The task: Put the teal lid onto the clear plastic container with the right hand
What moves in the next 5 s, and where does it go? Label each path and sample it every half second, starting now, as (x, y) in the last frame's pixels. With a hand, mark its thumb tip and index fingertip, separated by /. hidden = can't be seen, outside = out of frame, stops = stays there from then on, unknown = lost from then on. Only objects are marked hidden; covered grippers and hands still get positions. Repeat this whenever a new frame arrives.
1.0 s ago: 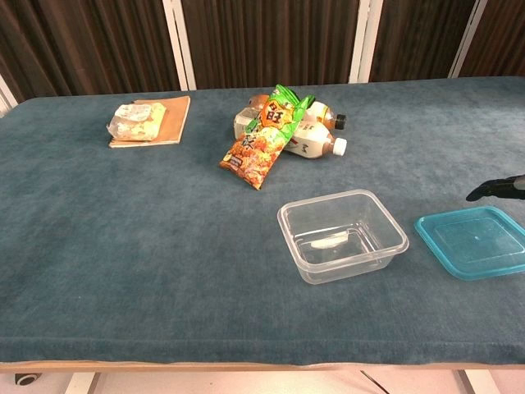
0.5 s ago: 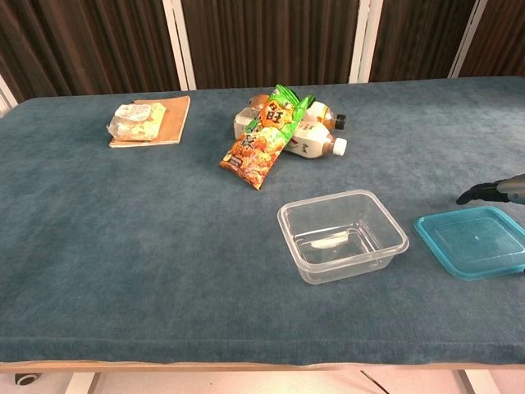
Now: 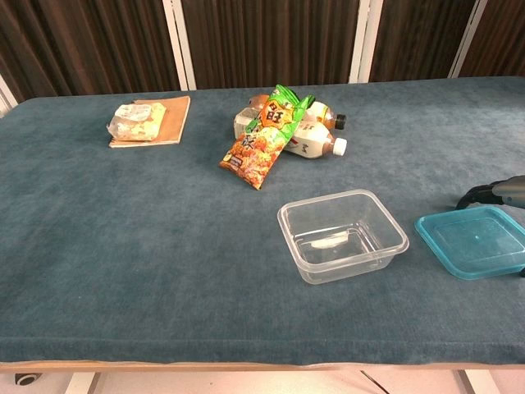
teal plastic lid: (478, 241) (476, 203) (433, 141) (371, 191) (357, 217) (349, 218) (345, 222) (345, 231) stops
right robot hand: (520, 274)/(456, 209) (512, 238)/(459, 168) (465, 186)/(419, 105) (406, 232)/(358, 154) (392, 258)/(344, 181) (381, 256)/(337, 181) (378, 259)/(334, 184) (379, 267)/(332, 193) (384, 267)/(333, 187) (369, 233)/(320, 176) (337, 220)/(308, 206)

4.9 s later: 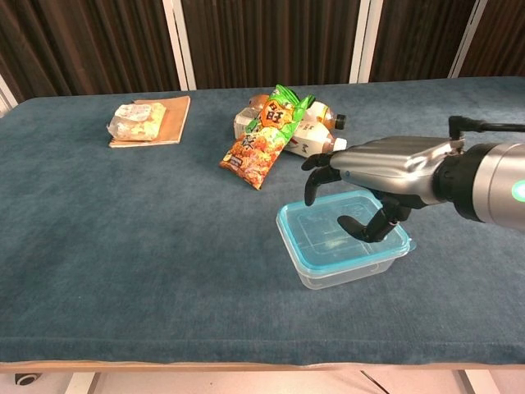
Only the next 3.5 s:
right robot hand: (338, 219)/(308, 204) (335, 223)/(307, 213) (332, 223)/(308, 220) (359, 235)/(326, 231) (371, 256)/(337, 252) (363, 261)/(331, 259) (359, 264)/(329, 264) (361, 262)/(327, 258)

